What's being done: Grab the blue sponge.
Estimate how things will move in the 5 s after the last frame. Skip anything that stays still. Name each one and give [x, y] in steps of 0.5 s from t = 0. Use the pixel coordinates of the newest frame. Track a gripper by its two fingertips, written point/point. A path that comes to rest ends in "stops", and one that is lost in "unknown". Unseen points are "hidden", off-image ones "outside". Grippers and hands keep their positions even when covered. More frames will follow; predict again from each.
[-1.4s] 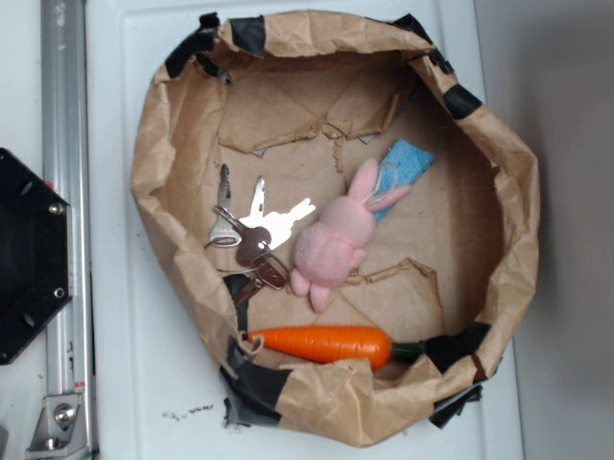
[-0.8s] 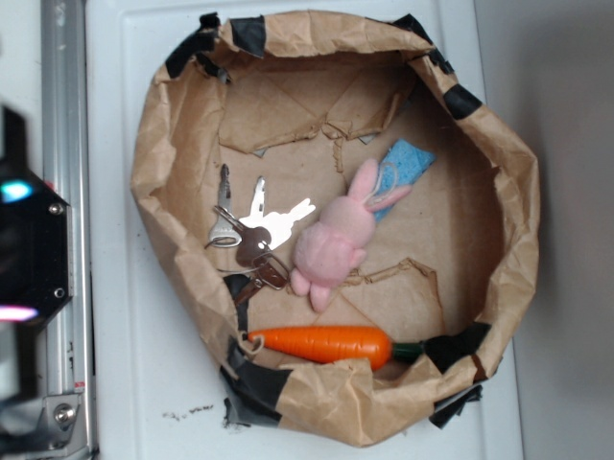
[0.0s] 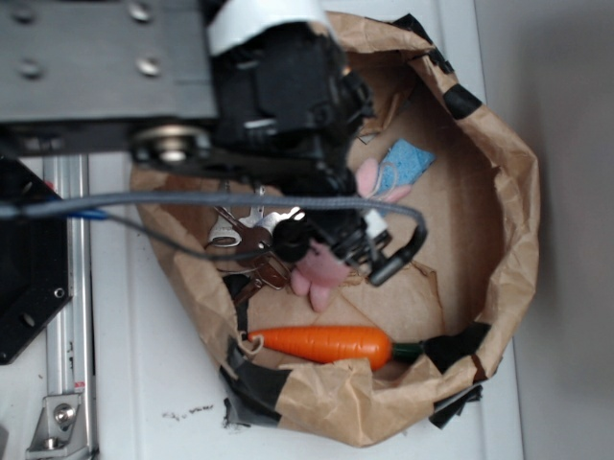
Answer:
blue sponge: [391, 178] [391, 178] [386, 177] [373, 175] [365, 173] [362, 176] [362, 178] [361, 179] [359, 179] [358, 178] [358, 170]
pink plush bunny: [339, 235] [339, 235] [338, 236] [335, 237] [333, 239] [318, 247] [308, 250] [313, 250] [328, 248] [331, 247] [327, 242]
black robot gripper: [300, 184]/[347, 238] [331, 152]/[388, 201] [349, 143]/[405, 183] [348, 166]/[386, 194] [352, 176]/[369, 191] [333, 181]/[349, 198] [319, 185]/[334, 203] [322, 176]/[344, 203] [337, 157]/[376, 206] [344, 163]/[379, 206] [349, 161]/[373, 194]

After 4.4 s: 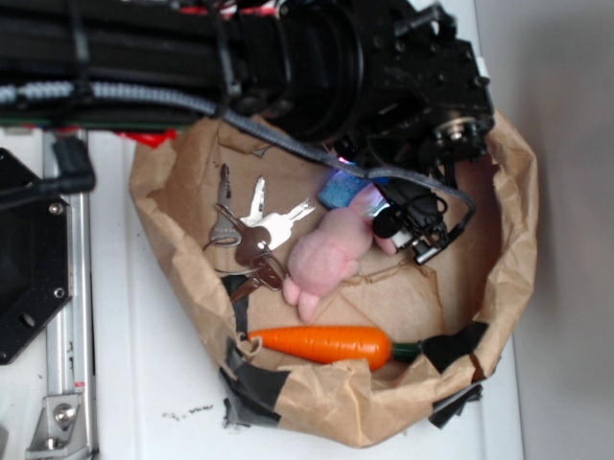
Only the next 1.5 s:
blue sponge: [358, 179] [358, 173] [360, 160] [328, 203]
pink plush bunny: [332, 248] [328, 243] [324, 237] [282, 271]
black robot gripper: [342, 161]/[381, 208] [348, 165]/[374, 197] [351, 149]/[370, 184] [324, 184]/[324, 231]

